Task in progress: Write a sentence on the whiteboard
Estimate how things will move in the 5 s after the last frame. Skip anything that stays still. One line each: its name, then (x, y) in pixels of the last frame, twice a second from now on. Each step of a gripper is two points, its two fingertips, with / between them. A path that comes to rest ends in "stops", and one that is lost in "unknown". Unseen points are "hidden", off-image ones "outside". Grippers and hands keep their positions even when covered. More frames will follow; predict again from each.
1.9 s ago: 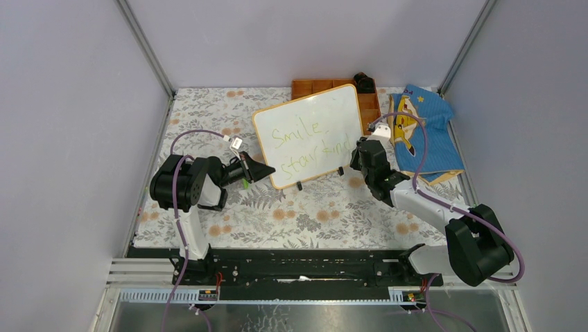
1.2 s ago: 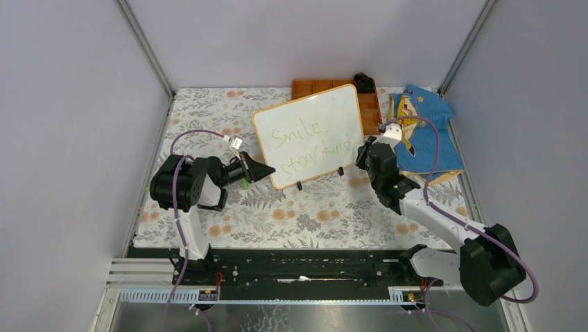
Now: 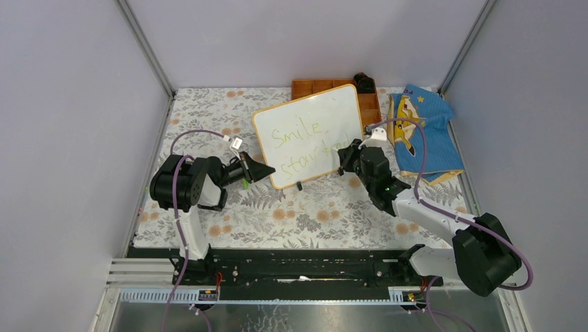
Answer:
white marker pen: hidden (342, 148) (342, 148) (344, 147) (346, 146) hidden hidden (365, 155) stops
robot's right gripper: (340, 150)/(342, 151) (339, 147)/(341, 147) (338, 145)/(340, 145) (340, 145)/(341, 145) (353, 139)/(354, 139) (370, 156)/(372, 157) (365, 156)/(367, 157) stops

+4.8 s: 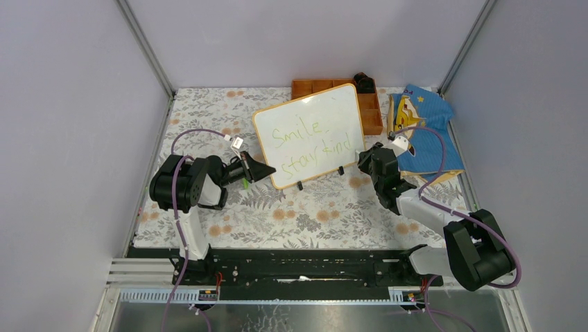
white marker pen: (365, 155) (366, 154) (367, 150) (366, 158) (364, 160) (363, 162) (357, 166) (351, 173) (353, 178) stops
robot's left gripper: (273, 165)/(273, 165) (273, 165)/(273, 165) (273, 165)/(273, 165) (273, 167)/(275, 168) (270, 168)/(275, 169) (260, 167)/(272, 168) (203, 150)/(223, 136) (215, 186)/(236, 173) (228, 187)/(249, 178) (231, 186)/(247, 180) (235, 184)/(247, 180)
robot's right gripper: (362, 154)/(364, 154) (364, 152)/(366, 153) (366, 147)/(367, 147) (366, 157)/(367, 158) (366, 159)/(367, 159) (364, 159)/(366, 160) (350, 166)/(351, 166) (351, 171)/(352, 170) (351, 176)/(353, 176) stops

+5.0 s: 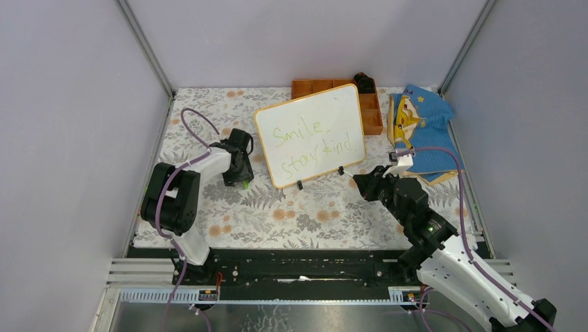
white marker pen: (356, 178) (356, 178) (356, 178) (356, 178) (356, 178) (356, 179) (356, 176) (353, 170) (333, 133) (307, 141) (292, 149)
green marker cap: (245, 184) (244, 184) (243, 184) (243, 184) (243, 184) (243, 184) (240, 185) hidden (239, 125) (250, 112) (257, 109)
robot's left gripper: (235, 184)/(247, 180) (236, 182)/(246, 180) (237, 182)/(244, 180) (238, 182)/(245, 180) (240, 182)/(244, 181) (241, 182)/(243, 181) (238, 182)/(240, 182) (229, 155)/(231, 154) (233, 123)/(235, 122) (250, 104)/(251, 103) (258, 99)/(259, 98)
robot's right gripper: (355, 176)/(357, 176) (355, 176)/(357, 175) (356, 176)/(357, 175) (355, 176)/(357, 176) (355, 176)/(357, 176) (356, 177)/(357, 176) (355, 175)/(357, 175) (353, 168)/(355, 167) (336, 128)/(338, 128) (309, 138)/(311, 136) (298, 151)/(301, 149)

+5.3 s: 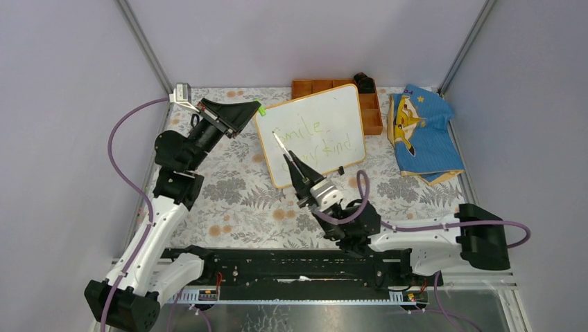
robot's right gripper: (286, 153)/(288, 151) (275, 155)/(277, 153) (276, 150)/(279, 148) stops

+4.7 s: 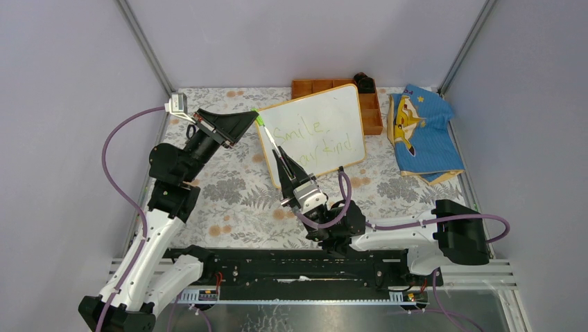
white marker pen: (276, 147) (276, 147) (276, 147) (276, 147) (275, 146) (274, 145) (273, 143) (271, 138) (269, 134) (269, 130) (269, 126)
green marker cap: (258, 118) (258, 118) (258, 118) (258, 118) (259, 120) (258, 117) (258, 114) (256, 109) (255, 105) (259, 102) (259, 100)
robot's right gripper: (274, 149)/(277, 147) (274, 149)/(277, 147) (274, 149)/(277, 147) (274, 149)/(277, 147) (273, 148)/(276, 146) (271, 147)/(274, 145) (270, 141)/(273, 139) (265, 131)/(269, 130) (265, 126)/(268, 125) stops

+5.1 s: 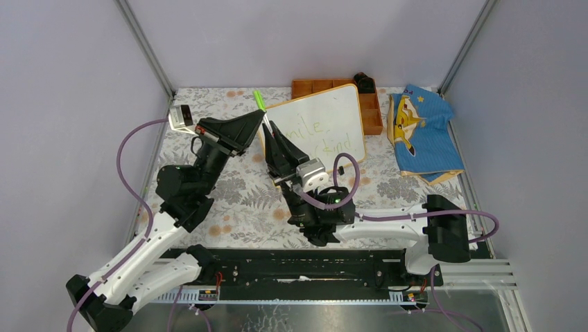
white marker pen: (269, 126) (270, 124) (297, 124) (296, 139) (295, 147) (295, 147) (294, 147) (292, 146) stops
green marker cap: (259, 100) (260, 99) (286, 98) (282, 117) (279, 126) (278, 127) (278, 127) (276, 126) stops
robot's left gripper: (267, 112)/(267, 112) (271, 119)/(270, 120) (275, 127)/(277, 128) (274, 110)/(279, 115) (283, 112)/(287, 117) (280, 114)/(282, 118) (284, 120)/(284, 120) (284, 119)/(284, 119) (282, 116)/(282, 116) (286, 133)/(287, 135) (278, 134)/(281, 137)
robot's right gripper: (266, 122)/(269, 120) (267, 120)/(270, 119) (294, 121)/(297, 119) (299, 139)/(301, 136) (291, 145)/(294, 143) (291, 146)/(294, 143) (290, 145)/(292, 142) (287, 142)/(290, 140) (284, 139)/(287, 138) (278, 143)/(280, 141) (283, 146)/(286, 144)

